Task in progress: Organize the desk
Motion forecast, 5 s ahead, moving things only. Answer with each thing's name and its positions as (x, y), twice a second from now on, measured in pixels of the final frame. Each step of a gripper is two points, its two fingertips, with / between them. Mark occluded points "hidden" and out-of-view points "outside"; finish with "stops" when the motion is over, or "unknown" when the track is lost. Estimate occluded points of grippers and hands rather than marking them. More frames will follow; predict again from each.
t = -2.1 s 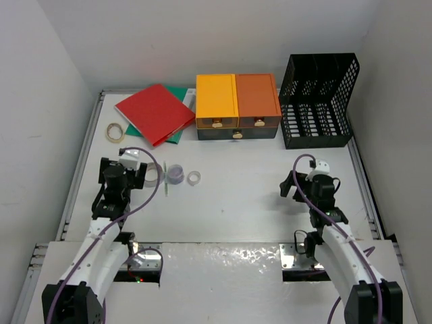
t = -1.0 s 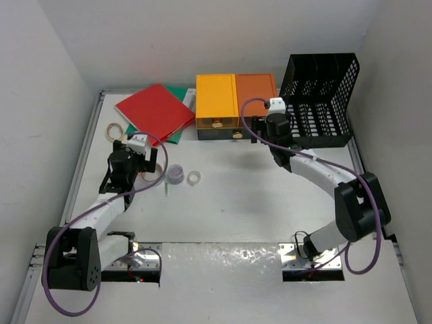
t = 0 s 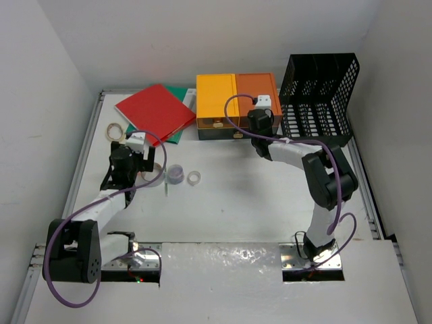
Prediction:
clear drawer of orange box: (258, 112) (258, 113) (260, 125) (262, 134) stops
left gripper: (115, 142)/(152, 147) (115, 142)/(153, 146) (115, 140)/(153, 145) (115, 139)/(153, 145) (114, 137)/(152, 144) (109, 138)/(146, 144) (100, 142)/(135, 145) (91, 145)/(124, 147) stops
right gripper: (257, 124)/(263, 124) (257, 126)/(263, 126) (260, 139)/(266, 139) (252, 149)/(272, 147) (241, 162)/(268, 157) (226, 174)/(246, 166) (204, 179)/(219, 169) (182, 185)/(193, 172) (174, 174)/(185, 163) (171, 155)/(185, 148) (211, 138)/(226, 132)

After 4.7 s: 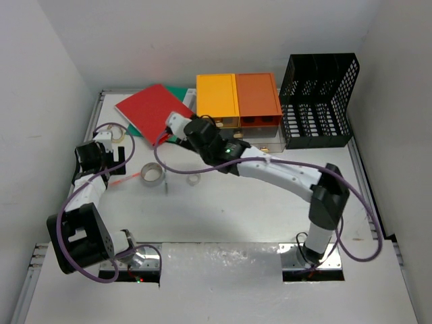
right gripper: (178, 142)/(192, 137) (228, 137)/(243, 129) (251, 138)/(266, 129) (252, 141)/(270, 131) (252, 136)/(273, 130) (261, 135)/(277, 133) (262, 137)/(277, 135) (264, 136)/(278, 134) (258, 140)/(272, 132) (256, 142)/(271, 132) (251, 144)/(273, 132)

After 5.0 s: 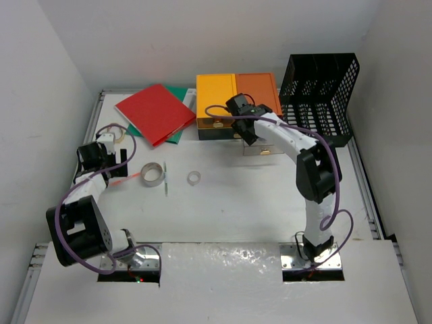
clear drawer of orange box: (263, 138) (263, 138) (263, 138) (263, 138) (261, 128) (259, 115) (259, 113) stops
left gripper: (90, 148)/(124, 149) (90, 149)/(124, 150) (90, 149)/(124, 150) (90, 149)/(124, 150) (90, 149)/(124, 150) (90, 149)/(124, 150) (87, 142)/(121, 143) (85, 135)/(118, 135) (83, 133)/(116, 133) (85, 135)/(115, 134) (93, 137)/(116, 136)
right gripper: (250, 144)/(272, 132) (263, 142)/(282, 135) (270, 160)/(288, 156) (264, 167)/(281, 165) (262, 152)/(278, 151) (260, 142)/(276, 142) (256, 139)/(275, 138) (253, 135)/(273, 135) (233, 138)/(254, 137) (211, 136)/(234, 134) (209, 126)/(225, 125)

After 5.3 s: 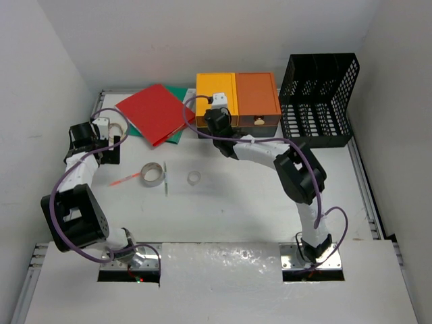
clear drawer of yellow box: (217, 113) (218, 120) (220, 131) (221, 136) stops
orange pen: (126, 179) (126, 179) (126, 179) (126, 179) (126, 179) (126, 179) (126, 179) (127, 179) (127, 177) (127, 163) (167, 139)
pale green pen: (165, 179) (165, 179) (165, 179) (165, 179) (165, 179) (165, 179) (166, 179) (170, 179) (178, 179) (184, 179) (185, 179)
left gripper: (96, 137)/(117, 136) (98, 137)/(119, 136) (101, 132)/(122, 132) (114, 132)/(134, 134) (148, 154)/(164, 160) (150, 151)/(163, 157) (132, 149)/(143, 153) (136, 156)/(144, 160) (136, 160)/(139, 162) (130, 151)/(133, 152) (169, 130)/(172, 132)
right gripper: (214, 124)/(220, 124) (216, 133)/(223, 133) (217, 145)/(227, 144) (212, 160)/(241, 154) (225, 181)/(249, 174) (240, 177)/(264, 172) (251, 179)/(274, 175) (254, 180)/(278, 177) (255, 179)/(278, 176) (256, 176)/(277, 175) (259, 171)/(277, 171)

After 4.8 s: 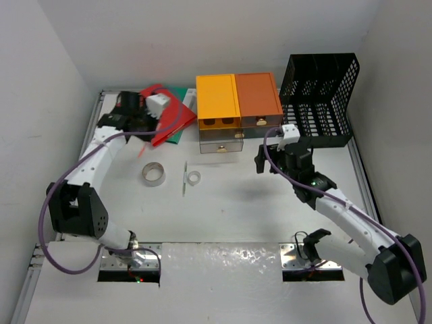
orange pen: (147, 142) (190, 135) (208, 128) (212, 126) (214, 128) (226, 128) (233, 129) (232, 130) (227, 130) stops
left gripper: (149, 134)/(153, 135) (193, 126)/(195, 129) (209, 118)/(210, 123) (212, 117)/(212, 121) (203, 100)/(216, 121) (169, 88)/(185, 100) (146, 93)/(165, 96) (142, 96)/(163, 97) (142, 96)/(163, 97) (140, 100)/(162, 102) (114, 129)/(136, 129)
right gripper: (260, 172)/(279, 173) (258, 169)/(275, 169) (225, 146)/(240, 156) (210, 142)/(223, 151) (212, 143)/(218, 146) (231, 141)/(235, 140) (241, 143)/(245, 140) (241, 144)/(248, 140) (228, 136)/(245, 131) (222, 131)/(242, 125) (248, 149)/(268, 143)

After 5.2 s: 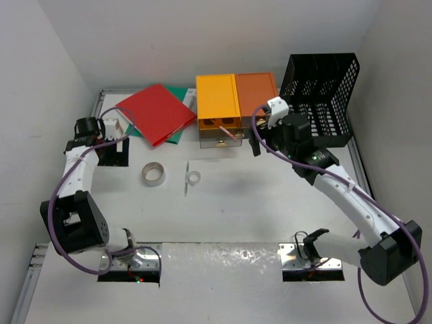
pale green pen: (186, 179) (186, 179) (186, 179) (185, 179) (178, 178) (166, 179) (167, 179) (169, 180) (169, 180) hidden (169, 178)
large grey tape roll: (154, 174) (154, 174) (154, 174) (154, 174) (154, 174) (154, 174) (158, 172) (161, 171) (154, 176) (133, 194) (130, 198)
small clear tape roll: (194, 178) (194, 178) (194, 178) (193, 177) (190, 173) (183, 172) (182, 173) (182, 173) hidden hidden (182, 173)
left gripper: (105, 139)/(126, 138) (106, 146)/(127, 147) (105, 149)/(124, 151) (89, 147)/(108, 146) (87, 153)/(106, 152) (90, 157)/(108, 157) (91, 160)/(109, 159) (92, 162)/(111, 161) stops
right gripper: (257, 155)/(277, 149) (253, 148)/(273, 143) (236, 153)/(255, 148) (203, 170)/(218, 161) (185, 177)/(197, 171) (174, 170)/(187, 165) (166, 169)/(176, 165) (164, 173)/(170, 170) (152, 176)/(158, 176) (143, 183)/(149, 181) (166, 169)/(178, 163)

